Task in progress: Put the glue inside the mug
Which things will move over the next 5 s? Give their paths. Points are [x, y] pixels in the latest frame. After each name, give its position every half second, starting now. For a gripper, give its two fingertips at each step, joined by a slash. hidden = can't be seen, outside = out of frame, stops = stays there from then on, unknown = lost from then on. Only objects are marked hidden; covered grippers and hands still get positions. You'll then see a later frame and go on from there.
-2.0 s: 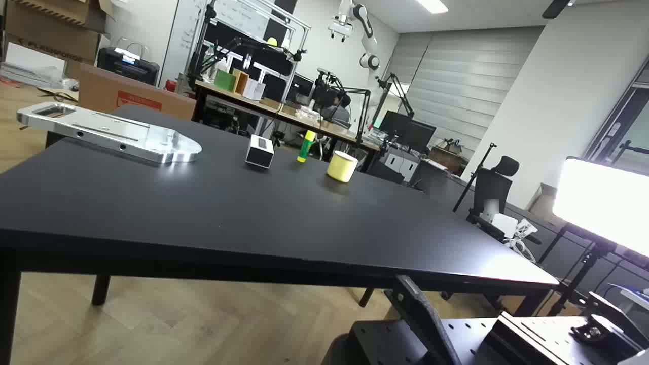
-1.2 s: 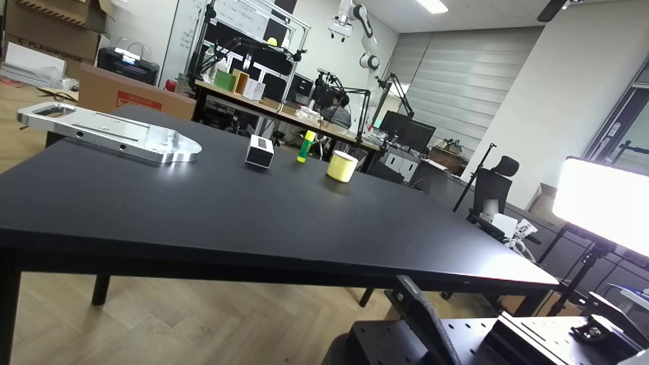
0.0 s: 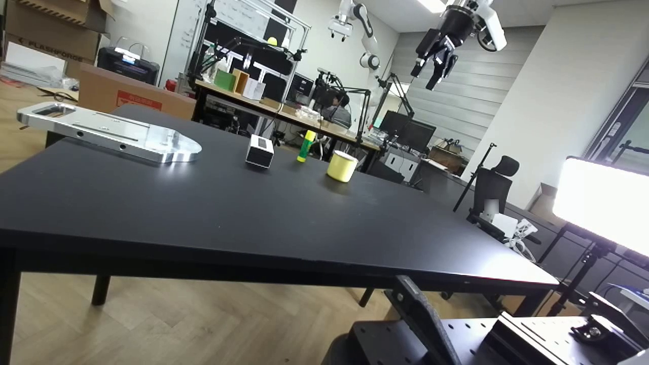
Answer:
gripper: [428, 88]/[415, 76] [433, 87]/[419, 76] [429, 88]/[415, 79] [399, 99]/[388, 94] [372, 102]/[362, 99] [374, 103]/[364, 100] [362, 106]/[352, 105] [350, 112]/[343, 113] [348, 114]/[341, 116] stops

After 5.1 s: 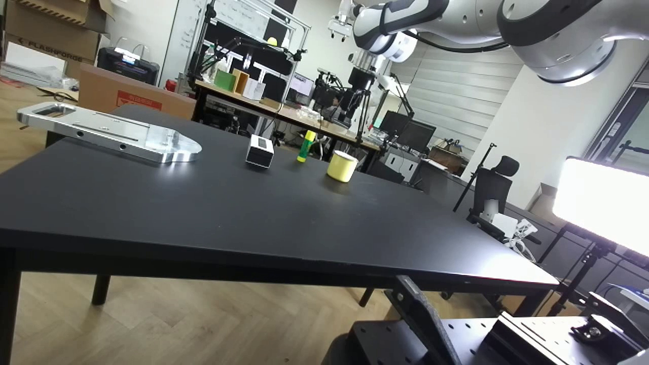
gripper: [349, 117]/[341, 120] [338, 113]/[329, 119] [329, 114]/[320, 121] [325, 119]/[316, 127] [322, 126]/[314, 134] [319, 127]/[311, 136] [318, 126]/[309, 135] [317, 129]/[308, 138] [314, 133]/[308, 139] stops

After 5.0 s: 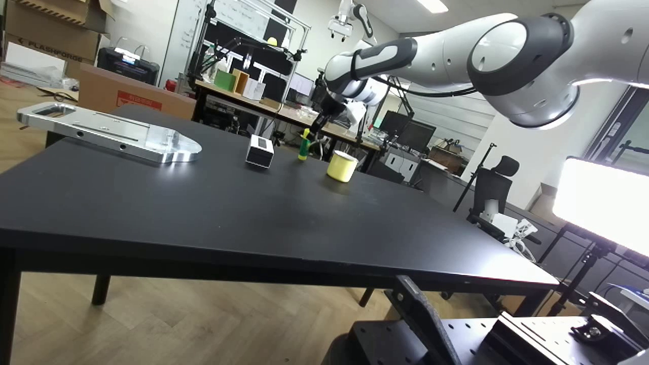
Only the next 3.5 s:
green and yellow glue stick: [305, 144] [316, 127] [330, 118] [342, 129] [345, 136] [345, 144] [343, 152] [342, 160]
gripper: [312, 134]/[309, 138] [317, 116]/[314, 119] [337, 106]/[334, 109] [348, 119]/[346, 120] [352, 126]/[350, 128] [349, 133]/[347, 134] [346, 143]/[343, 144] [349, 132]/[343, 135]

